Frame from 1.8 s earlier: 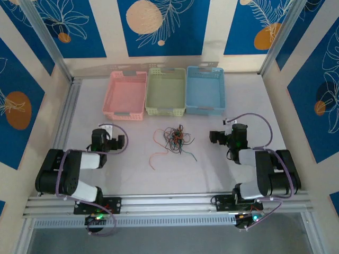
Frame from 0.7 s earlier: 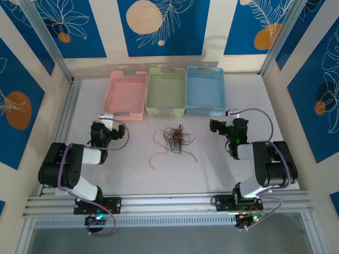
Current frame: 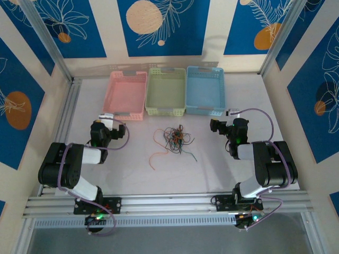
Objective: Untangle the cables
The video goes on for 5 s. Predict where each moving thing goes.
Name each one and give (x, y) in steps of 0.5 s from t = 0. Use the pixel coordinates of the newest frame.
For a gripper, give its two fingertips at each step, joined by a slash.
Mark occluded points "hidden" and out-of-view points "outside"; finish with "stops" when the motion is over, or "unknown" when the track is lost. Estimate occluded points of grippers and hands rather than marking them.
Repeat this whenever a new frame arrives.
orange cable: (164, 145) (164, 145) (164, 145) (164, 145) (164, 145) (164, 145) (163, 147) (167, 149) (171, 150) stops
black cable: (175, 139) (175, 139) (175, 139) (175, 139) (175, 139) (175, 139) (175, 142) (183, 144) (189, 144) stops
green cable: (180, 143) (180, 143) (180, 143) (180, 143) (180, 143) (180, 143) (179, 145) (186, 145) (192, 145) stops
orange cable: (179, 138) (179, 138) (179, 138) (179, 138) (179, 138) (179, 138) (178, 140) (186, 142) (192, 142) stops
robot's left gripper: (103, 121)/(121, 123) (99, 120)/(118, 121) (95, 118)/(113, 113) (99, 128)/(115, 128) (104, 136)/(118, 137) (105, 136)/(118, 137) (106, 136)/(119, 137) (130, 139)/(138, 140) (156, 146)/(166, 150) (160, 157)/(169, 164) (158, 164)/(165, 172)
robot's right gripper: (215, 119)/(232, 118) (215, 118)/(233, 118) (212, 116)/(229, 115) (193, 139)/(204, 140) (186, 141)/(194, 143) (186, 139)/(189, 140) (183, 139)/(183, 139) (196, 144)/(197, 144) (200, 144)/(200, 144) stops

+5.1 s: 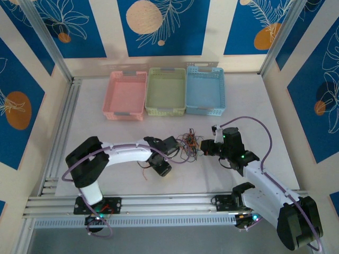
orange cable: (171, 151) (171, 152) (158, 137) (129, 126) (107, 126) (81, 131) (96, 138) (134, 130) (154, 129) (167, 133) (180, 141)
black cable: (189, 144) (189, 144) (191, 142) (188, 141) (202, 139) (213, 138) stops
green cable: (192, 144) (192, 144) (194, 143) (192, 141) (206, 141) (216, 141) stops
orange cable: (192, 142) (192, 142) (194, 141) (191, 138) (205, 138) (216, 137) stops
robot's left gripper: (157, 164)/(164, 171) (157, 165)/(162, 169) (139, 138)/(139, 138) (80, 113)/(81, 113) (52, 115)/(53, 115) (29, 120)/(30, 120) (104, 111)/(105, 111) (133, 98)/(134, 99) (145, 96)/(146, 97) (136, 110)/(136, 110) (169, 136)/(169, 136)
robot's right gripper: (201, 143)/(201, 143) (200, 144)/(201, 144) (203, 143)/(203, 143) (206, 142)/(207, 142) (223, 140)/(223, 141) (231, 144)/(231, 144) (229, 144)/(229, 144) stops

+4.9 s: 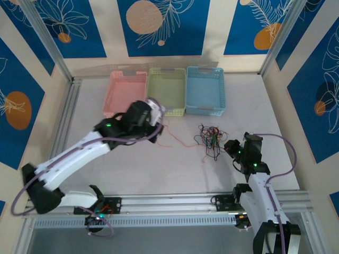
orange cable: (179, 139) (182, 150) (184, 158) (186, 158) (186, 158) (187, 157) (192, 154) (194, 148) (185, 132) (170, 115) (155, 111)
black cable: (211, 139) (211, 139) (211, 139) (211, 139) (211, 139) (211, 139) (210, 139) (209, 139) (207, 139) (204, 138) (203, 135)
green cable: (214, 143) (214, 143) (214, 143) (214, 143) (214, 143) (214, 143) (213, 143) (212, 144) (211, 144) (209, 146) (207, 149)
orange cable: (214, 138) (214, 138) (214, 138) (214, 138) (214, 138) (214, 138) (213, 139) (212, 140) (211, 141) (209, 142) (208, 144)
robot's left gripper: (162, 127)/(162, 127) (187, 151)/(187, 151) (203, 160)/(205, 161) (203, 158)/(207, 162) (202, 156)/(207, 160) (203, 155)/(209, 159) (203, 157)/(204, 157) (204, 134)/(205, 134) (185, 117)/(186, 117) (152, 97)/(153, 98) (141, 97)/(141, 97)

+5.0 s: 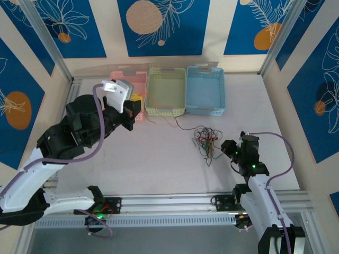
orange cable: (155, 111) (155, 130) (154, 150) (154, 169) (154, 169) (154, 169) (160, 166) (162, 152) (162, 136) (163, 120) (169, 125)
robot's left gripper: (141, 97)/(141, 97) (152, 121)/(162, 128) (154, 128)/(166, 137) (180, 158)/(188, 165) (179, 154)/(187, 160) (182, 158)/(183, 159) (184, 145)/(185, 145) (159, 69)/(159, 69) (158, 65)/(158, 65) (171, 90)/(171, 90) (175, 100)/(176, 100)
robot's right gripper: (224, 143)/(224, 143) (221, 141)/(227, 145) (221, 141)/(226, 145) (221, 141)/(226, 145) (220, 141)/(226, 145) (220, 141)/(226, 145) (220, 141)/(226, 145) (220, 141)/(226, 145) (219, 141)/(225, 146) (202, 128)/(211, 124) (168, 144)/(176, 122)

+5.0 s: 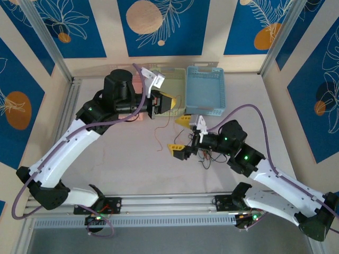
orange cable: (169, 125) (170, 129) (172, 129) (171, 129) (167, 132) (176, 119) (195, 78) (206, 63) (205, 79) (204, 94) (205, 97)
robot's left gripper: (175, 100)/(176, 100) (176, 101)/(176, 101) (176, 100)/(176, 100) (175, 100)/(176, 100) (174, 102)/(175, 103) (168, 100)/(175, 106) (120, 115)/(138, 125) (104, 140)/(124, 147) (108, 145)/(127, 152) (112, 145)/(130, 152) (113, 145)/(131, 153)
robot's right gripper: (168, 144)/(176, 122) (170, 126)/(184, 105) (167, 117)/(180, 98) (162, 121)/(173, 101) (162, 118)/(170, 105) (170, 108)/(170, 107) (198, 61)/(199, 61) (211, 27)/(211, 27) (212, 46)/(212, 46) (204, 80)/(208, 82) (205, 75)/(214, 79)

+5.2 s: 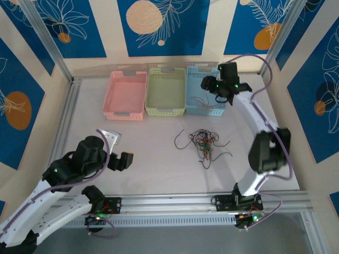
black cable: (199, 140) (199, 140) (198, 139) (198, 139) (198, 139) (197, 140) (173, 132) (166, 131) (171, 134) (175, 137) (174, 137)
green cable: (207, 152) (207, 152) (207, 152) (207, 152) (207, 152) (206, 152) (199, 154) (196, 154) stops
orange cable: (206, 148) (206, 148) (206, 148) (205, 148) (205, 148) (204, 148) (193, 154) (188, 156) stops
robot's left gripper: (114, 145)/(131, 153) (117, 146)/(134, 154) (117, 146)/(134, 154) (117, 146)/(134, 154) (117, 146)/(134, 154) (117, 146)/(134, 154) (125, 146)/(140, 151) (128, 149)/(143, 152) (130, 152)/(145, 154) (135, 147)/(151, 147) (146, 133)/(159, 133)
robot's right gripper: (204, 84)/(213, 87) (215, 134)/(224, 138) (221, 141)/(228, 147) (222, 132)/(229, 138) (219, 142)/(226, 148) (218, 138)/(218, 139) (188, 121)/(188, 121) (190, 126)/(190, 126) (197, 130)/(198, 130) stops

